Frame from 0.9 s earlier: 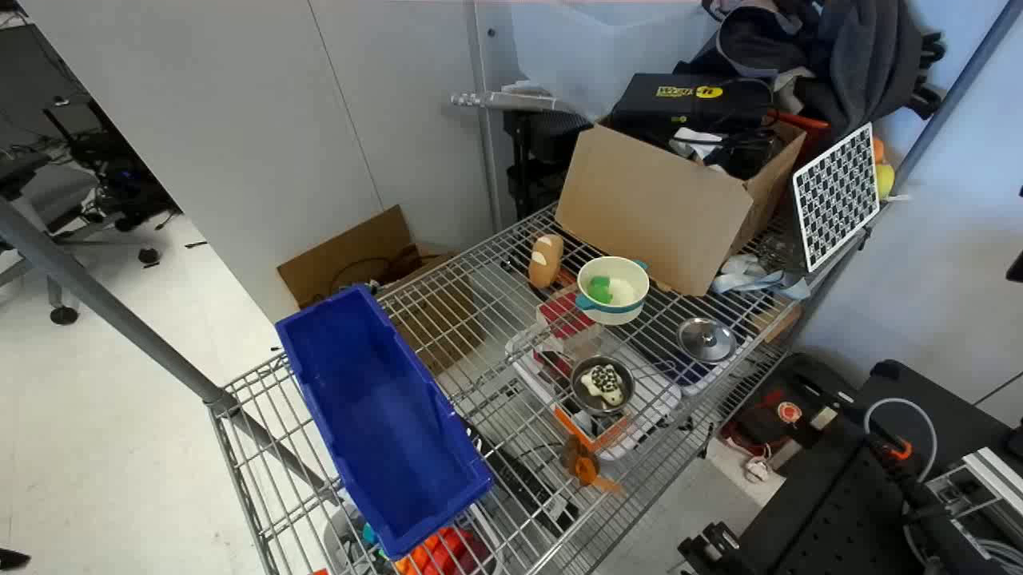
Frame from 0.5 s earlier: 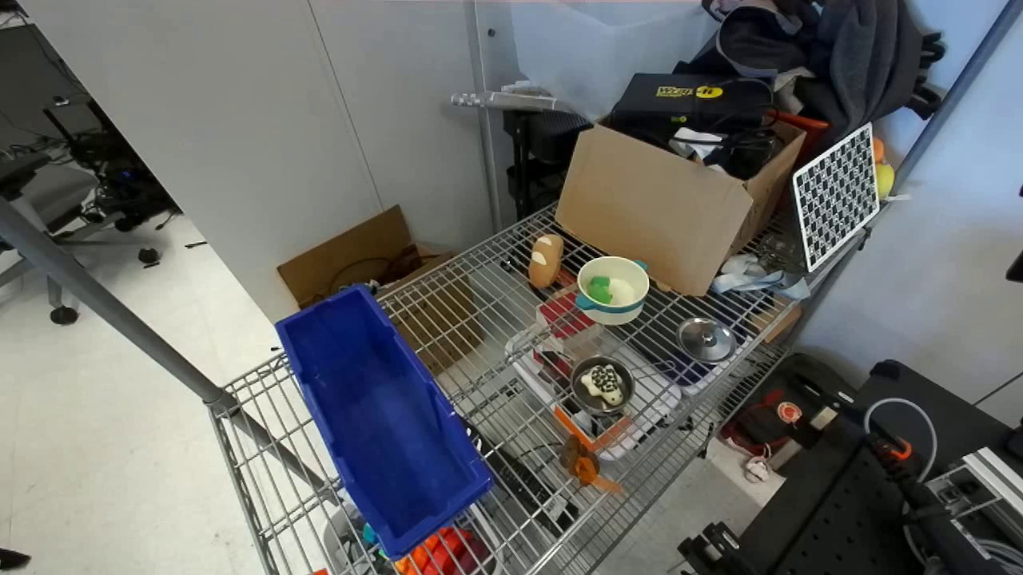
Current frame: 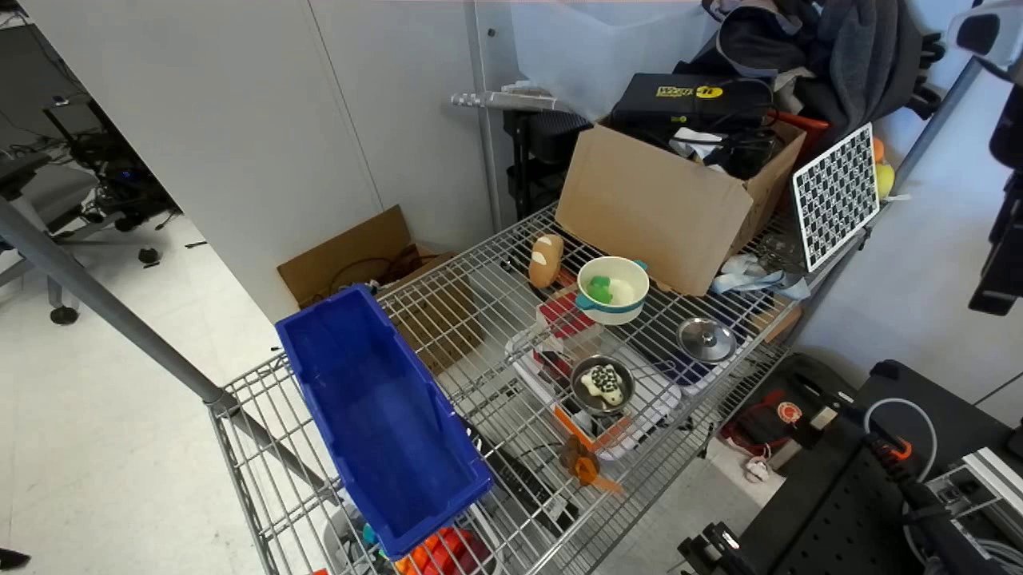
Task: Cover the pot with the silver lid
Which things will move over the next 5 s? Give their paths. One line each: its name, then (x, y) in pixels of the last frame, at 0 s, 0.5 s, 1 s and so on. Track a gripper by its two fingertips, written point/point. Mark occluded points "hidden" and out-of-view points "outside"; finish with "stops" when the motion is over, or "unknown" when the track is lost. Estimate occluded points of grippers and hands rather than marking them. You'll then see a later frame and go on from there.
silver pot lid: (706, 339) (706, 339) (706, 339) (706, 339) (706, 339) (706, 339) (706, 339) (695, 328) (679, 314) (644, 317) (622, 358)
gripper: (1011, 239)/(990, 304) (878, 279)/(834, 313) (793, 274)/(749, 300) (756, 291)/(715, 314) (739, 307)/(700, 330) (729, 317)/(690, 339) (721, 325)/(694, 341) (711, 331)/(702, 336) (696, 313)/(687, 318) (646, 307)/(637, 312) (624, 347)/(615, 353)

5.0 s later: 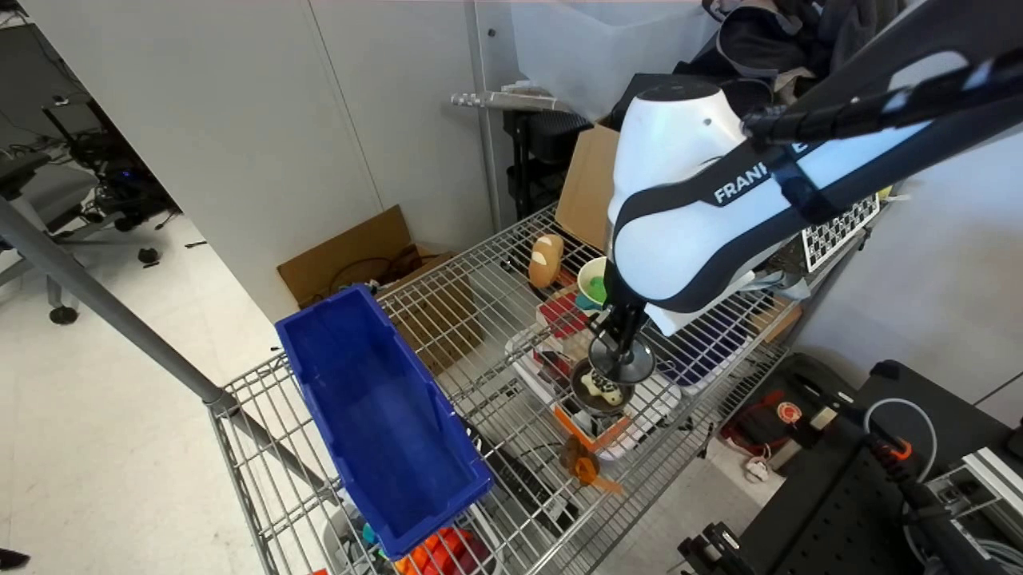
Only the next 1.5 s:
silver pot lid: (622, 358) (610, 385) (604, 388) (601, 385)
gripper: (624, 347)/(615, 353) (615, 376)/(606, 382) (606, 377)/(597, 383) (609, 369)/(592, 381)

